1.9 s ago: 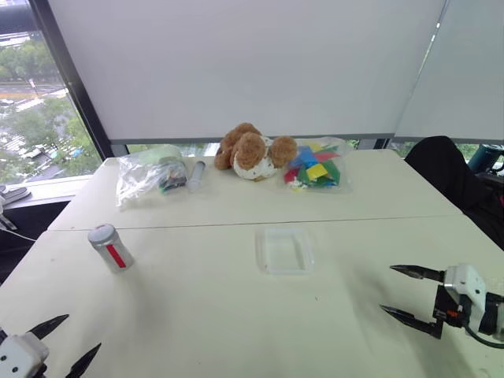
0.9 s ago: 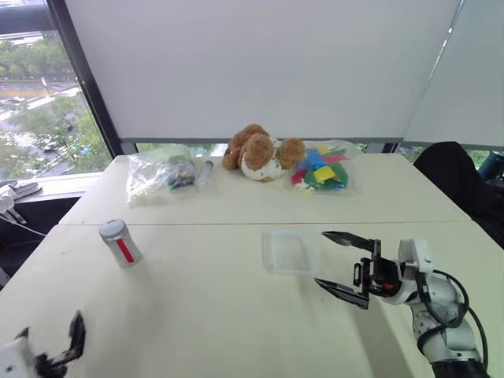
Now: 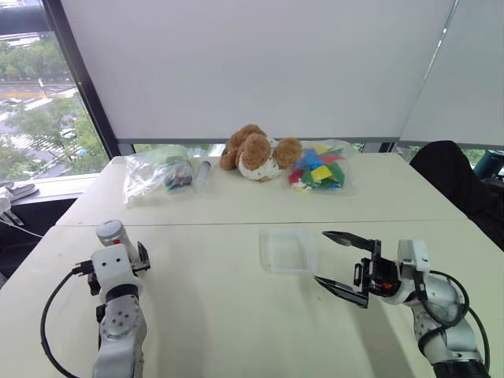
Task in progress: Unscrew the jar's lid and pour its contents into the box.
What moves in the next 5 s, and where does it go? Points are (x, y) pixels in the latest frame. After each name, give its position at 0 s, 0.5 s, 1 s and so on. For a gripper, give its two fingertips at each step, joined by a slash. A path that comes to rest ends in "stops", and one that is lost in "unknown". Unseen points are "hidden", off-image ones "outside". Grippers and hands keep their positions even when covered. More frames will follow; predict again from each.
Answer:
silver jar with red stripe: (119, 245) (119, 245) (119, 245) (141, 223) (190, 233) (235, 253) (245, 258) (245, 258) (245, 258) (246, 257) (251, 279)
round silver lid with red mark: (109, 228) (109, 228) (109, 228) (130, 207) (183, 212) (232, 231) (244, 235) (242, 236) (243, 236) (244, 235) (250, 258)
left gripper: (98, 250)/(139, 241) (95, 245)/(135, 234) (100, 240)/(131, 232) (129, 218)/(156, 215) (184, 223)/(207, 232) (235, 237)/(251, 257) (247, 241)/(262, 264) (247, 242)/(261, 265) (247, 242)/(261, 264) (247, 240)/(262, 263) (254, 260)/(267, 293)
right gripper: (322, 232)/(313, 276) (322, 231)/(312, 275) (321, 231)/(311, 274) (310, 218)/(298, 255) (273, 210)/(264, 247) (233, 212)/(228, 249) (225, 226)/(224, 240) (235, 212)/(235, 239) (235, 215)/(235, 244) (232, 223)/(232, 250) (231, 245)/(247, 279)

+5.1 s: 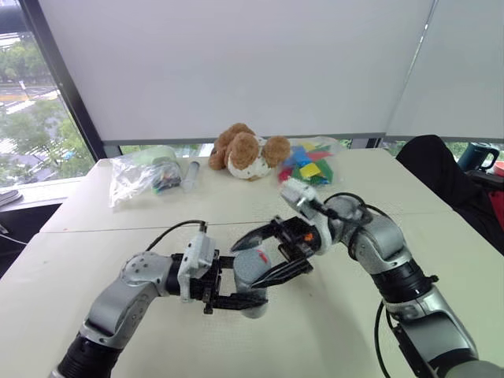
silver jar with red stripe: (252, 285) (239, 264) (251, 265) (251, 265) (249, 264) (247, 266) stops
round silver lid with red mark: (252, 264) (237, 242) (250, 243) (251, 243) (249, 243) (246, 245) (245, 245) (247, 244) (247, 244) (247, 245) (263, 237)
left gripper: (256, 265)/(268, 301) (242, 248)/(256, 272) (254, 249)/(268, 272) (254, 249)/(268, 272) (252, 248)/(266, 272) (250, 250)/(264, 274) stops
right gripper: (231, 250)/(250, 286) (249, 215)/(256, 258) (223, 207)/(218, 246) (227, 215)/(222, 253) (234, 219)/(232, 256) (251, 215)/(251, 251) (247, 216)/(246, 253) (232, 221)/(225, 258) (238, 220)/(234, 255) (244, 221)/(243, 257) (252, 218)/(251, 251)

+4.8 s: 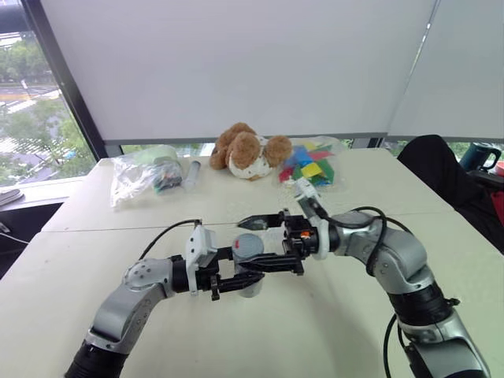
silver jar with red stripe: (248, 266) (241, 261) (233, 255) (230, 243) (238, 231) (254, 220) (273, 214) (283, 209) (263, 199) (187, 218) (123, 259)
round silver lid with red mark: (247, 246) (286, 223) (324, 200) (394, 260) (402, 275) (402, 278) hidden hidden hidden hidden (404, 280)
small brown nut: hidden hidden hidden hidden hidden hidden hidden (285, 237) (302, 258) (295, 257) (301, 258)
left gripper: (251, 250)/(265, 275) (244, 245)/(258, 269) (237, 240)/(250, 263) (234, 230)/(247, 249) (241, 219)/(253, 236) (258, 210)/(269, 224) (281, 212)/(288, 212) (292, 214)/(298, 209) (268, 202)/(274, 191) (180, 208)/(205, 220) (110, 251)/(139, 250)
right gripper: (236, 225)/(237, 264) (275, 207)/(272, 232) (313, 189)/(306, 201) (393, 247)/(374, 255) (396, 245)/(375, 264) (369, 244)/(352, 275) (355, 247)/(336, 276) (350, 246)/(328, 272) (345, 249)/(325, 276) (336, 240)/(324, 280) (329, 250)/(322, 293)

